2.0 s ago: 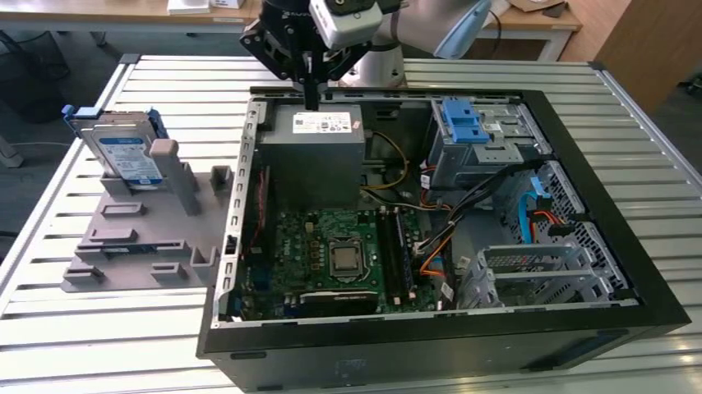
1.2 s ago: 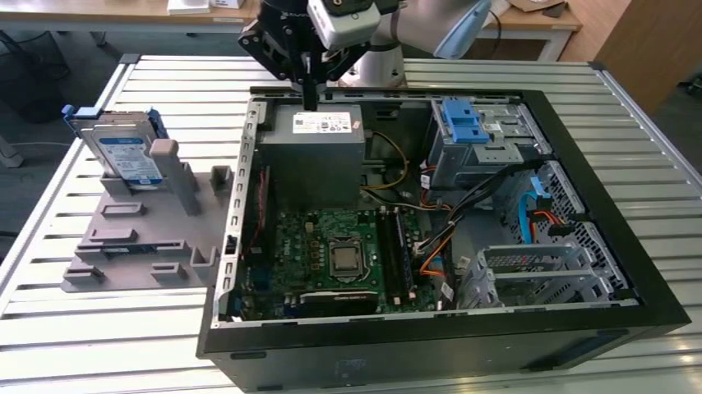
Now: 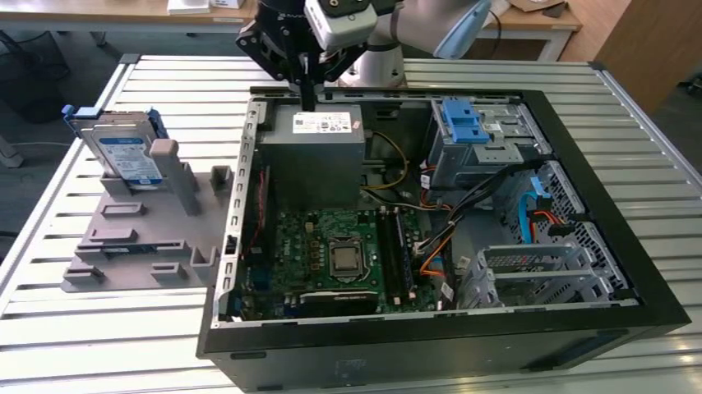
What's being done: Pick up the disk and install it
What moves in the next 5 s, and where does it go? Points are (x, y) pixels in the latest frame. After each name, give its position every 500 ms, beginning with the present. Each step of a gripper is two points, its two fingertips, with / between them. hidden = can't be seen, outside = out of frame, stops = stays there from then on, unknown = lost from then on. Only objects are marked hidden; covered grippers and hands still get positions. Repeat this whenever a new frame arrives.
gripper: (311, 107)/(311, 107) (310, 108)/(310, 108) (309, 108)/(308, 108) (308, 108)/(308, 108) (307, 109)/(307, 109) (306, 109)/(306, 109) (305, 109)/(304, 109) (303, 109)/(303, 109) (301, 110)/(300, 110) (298, 110)/(298, 110) (294, 110)/(293, 110)

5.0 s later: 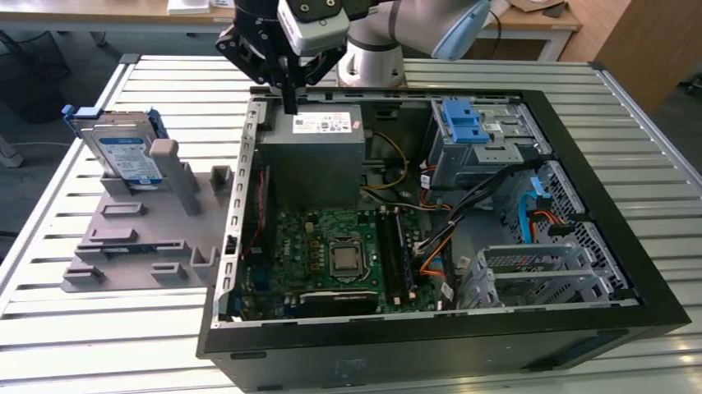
gripper: (294, 110)/(293, 110) (290, 111)/(289, 111) (288, 111)/(287, 111) (286, 111)/(286, 111) (285, 112)/(284, 112) (283, 112)/(283, 112) (281, 113)/(281, 113) (278, 113)/(278, 113) stops

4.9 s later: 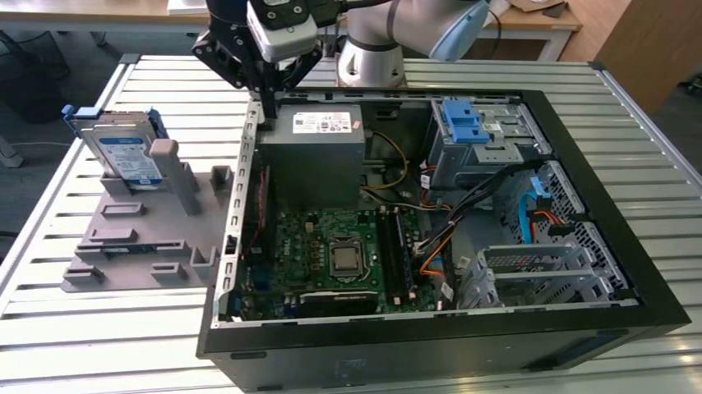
gripper: (274, 114)/(274, 114) (273, 114)/(273, 114) (272, 115)/(271, 115) (271, 115)/(270, 115) (269, 115)/(269, 115) (268, 116)/(267, 116) (266, 116)/(266, 116) (265, 117)/(264, 117) (260, 117)/(259, 117) (253, 115)/(253, 115) (252, 114)/(252, 114)

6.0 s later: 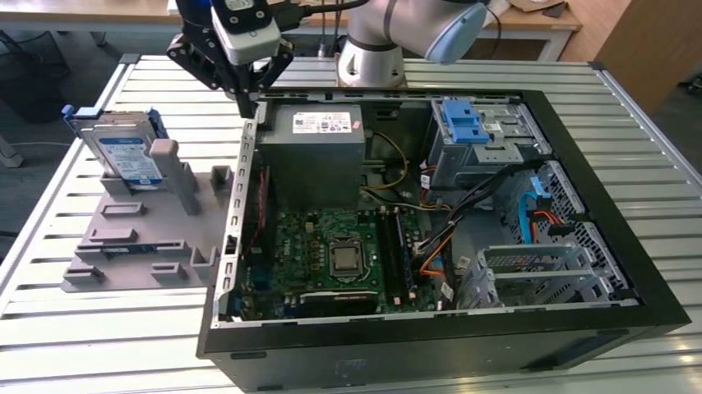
gripper: (251, 114)/(251, 114) (248, 112)/(248, 112) (241, 110)/(241, 110) (234, 110)/(234, 110) (225, 110)/(225, 110) (218, 109)/(217, 109) (215, 108)/(214, 108) (215, 108)/(214, 108) (212, 108)/(211, 108) (203, 108)/(203, 108) (196, 109)/(196, 108)

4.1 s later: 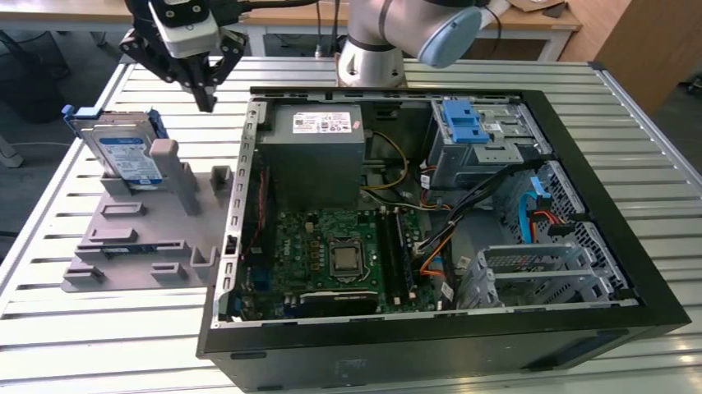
gripper: (210, 108)/(210, 108) (202, 108)/(202, 108) (194, 108)/(194, 108) (185, 107)/(184, 107) (177, 106)/(176, 106) (172, 105)/(172, 105) (167, 104)/(166, 104) (162, 103)/(161, 103) (156, 103)/(155, 103) (149, 102)/(149, 102) (142, 102)/(142, 102)

